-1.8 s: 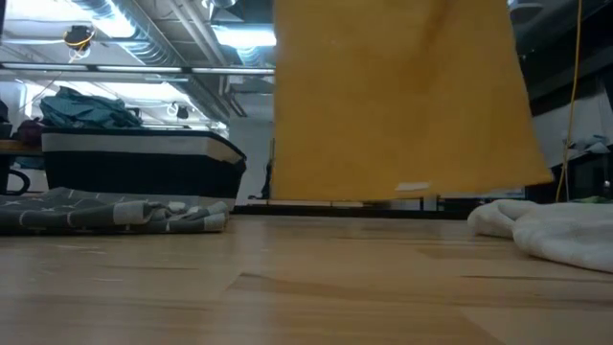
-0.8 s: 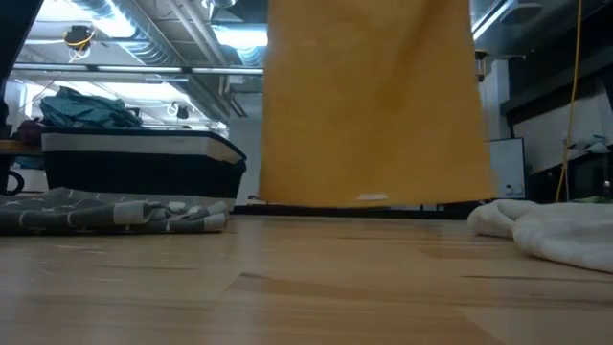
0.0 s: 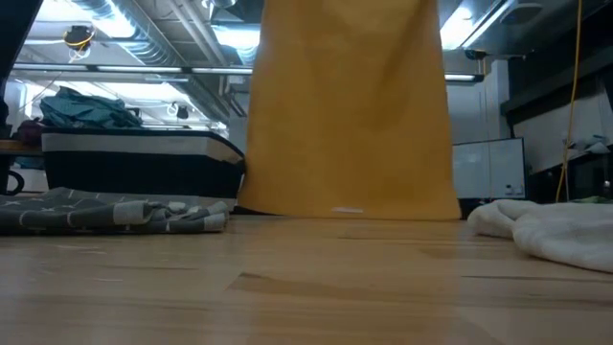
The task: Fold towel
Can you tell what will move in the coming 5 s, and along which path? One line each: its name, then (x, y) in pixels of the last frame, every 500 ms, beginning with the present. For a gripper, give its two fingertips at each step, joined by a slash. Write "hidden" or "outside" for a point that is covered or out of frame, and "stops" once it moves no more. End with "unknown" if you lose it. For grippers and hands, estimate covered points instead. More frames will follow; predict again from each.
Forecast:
yellow towel: (350, 98) (355, 98) (350, 100) (351, 102) (364, 103) (375, 103) (382, 102) (389, 105) (382, 111) (384, 119) (397, 123)
robot's left gripper: outside outside outside outside outside outside outside outside outside outside (295, 18)/(295, 18)

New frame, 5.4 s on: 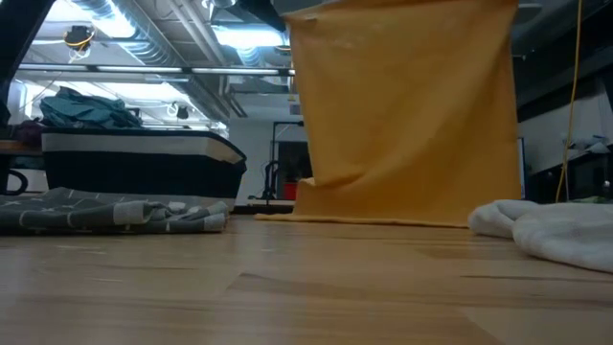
yellow towel: (406, 125) (408, 125) (411, 126) (405, 133) (399, 141) (392, 148) (385, 154) (384, 157) (385, 156) (387, 157) (408, 159)
robot's left gripper: (283, 32)/(283, 32) (283, 32)/(283, 32) (271, 37)/(271, 37) (270, 37)/(270, 37) (271, 37)/(271, 37) (278, 33)/(278, 33) (281, 39)/(281, 39) (278, 46)/(278, 46) (264, 48)/(264, 48) (260, 64)/(260, 64) (280, 90)/(280, 90)
robot's right gripper: outside outside (574, 13)/(575, 13) (522, 24)/(523, 24) (508, 57)/(508, 58) (502, 75)/(502, 76) (481, 87)/(481, 87) (468, 62)/(468, 63) (472, 63)/(472, 64) (477, 40)/(477, 40) (483, 25)/(483, 25)

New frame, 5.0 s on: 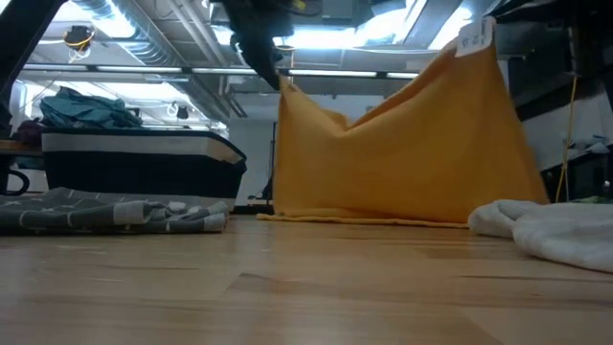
yellow towel: (408, 159) (414, 161) (414, 178) (421, 187) (429, 189) (429, 187) (434, 196) (431, 199) (423, 206) stops
robot's left gripper: (278, 90)/(278, 90) (272, 105)/(272, 105) (281, 113)/(281, 113) (292, 155)/(292, 155) (299, 163)/(299, 163) (288, 166)/(288, 166) (288, 166)/(288, 167) (264, 171)/(265, 170) (270, 199)/(273, 196) (290, 200)/(294, 198) (277, 202)/(281, 201)
robot's right gripper: (484, 24)/(484, 24) (469, 17)/(469, 17) (496, 81)/(496, 81) (531, 121)/(531, 121) (541, 125)/(541, 126) (540, 130)/(541, 130) (528, 132)/(529, 131) (513, 136)/(539, 132) (540, 153)/(567, 147) (534, 152)/(561, 148) (530, 153)/(557, 149)

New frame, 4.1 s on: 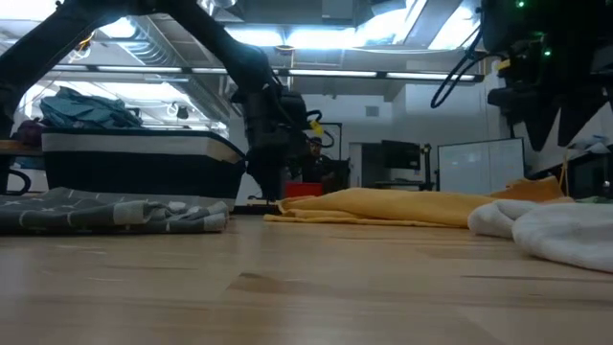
yellow towel: (421, 207) (421, 207) (421, 207) (421, 207) (416, 208) (412, 208) (406, 208) (398, 208) (389, 210) stops
robot's left gripper: (273, 202)/(276, 199) (284, 201)/(288, 200) (282, 200)/(286, 200) (282, 214)/(287, 214) (267, 199)/(268, 199) (259, 184)/(259, 184) (264, 172)/(264, 172) (260, 162)/(260, 162) (256, 167)/(251, 166) (241, 168)/(227, 165) (228, 167)/(214, 164)
robot's right gripper: (539, 152)/(566, 147) (533, 153)/(560, 148) (526, 152)/(553, 149) (524, 152)/(550, 149) (522, 151)/(548, 148) (521, 151)/(547, 148) (521, 151)/(547, 148) (519, 150)/(545, 147) (521, 151)/(545, 147) (514, 160)/(524, 147) (514, 180)/(509, 162)

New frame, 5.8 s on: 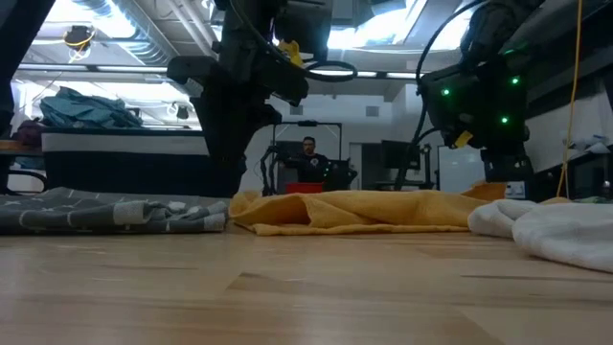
robot's left gripper: (230, 168)/(218, 165) (285, 136)/(277, 133) (297, 106)/(296, 102) (416, 97)/(423, 95) (429, 132)/(439, 130) (443, 143)/(451, 144) (473, 171)/(483, 172) (458, 194)/(468, 198) (466, 188)/(467, 188) (442, 182)/(442, 182) (429, 182)/(430, 182)
robot's right gripper: (501, 178)/(501, 176) (497, 154)/(497, 153) (494, 91)/(495, 92) (491, 68)/(492, 68) (486, 92)/(486, 92) (461, 94)/(461, 95) (458, 93)/(459, 94) (455, 90)/(455, 91) stops

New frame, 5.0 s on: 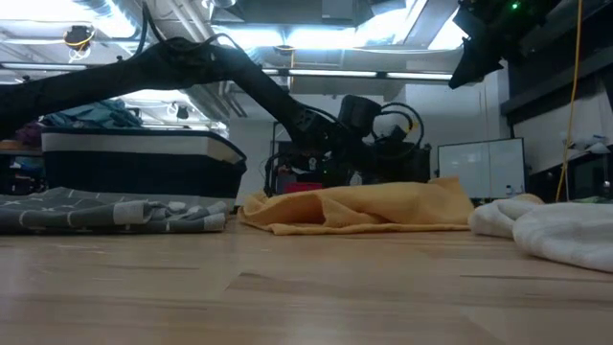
yellow towel: (383, 208) (383, 208) (383, 208) (383, 208) (368, 209) (364, 209) (359, 210) (354, 211) (365, 211) (375, 211) (377, 212)
robot's left gripper: (429, 182)/(430, 182) (434, 167)/(444, 164) (381, 173)/(386, 173) (336, 218)/(336, 218) (314, 222)/(314, 222) (313, 223)/(313, 223) (313, 223)/(313, 223) (299, 222)/(299, 222) (315, 221)/(315, 221) (355, 214)/(355, 214) (364, 206)/(364, 206)
robot's right gripper: (452, 88)/(453, 89) (451, 103)/(459, 107) (472, 158)/(479, 158) (486, 187)/(488, 187) (514, 206)/(514, 205) (482, 196)/(483, 196) (490, 221)/(490, 221) (551, 238)/(551, 238) (532, 207)/(532, 207) (510, 178)/(511, 178) (495, 177)/(496, 178)

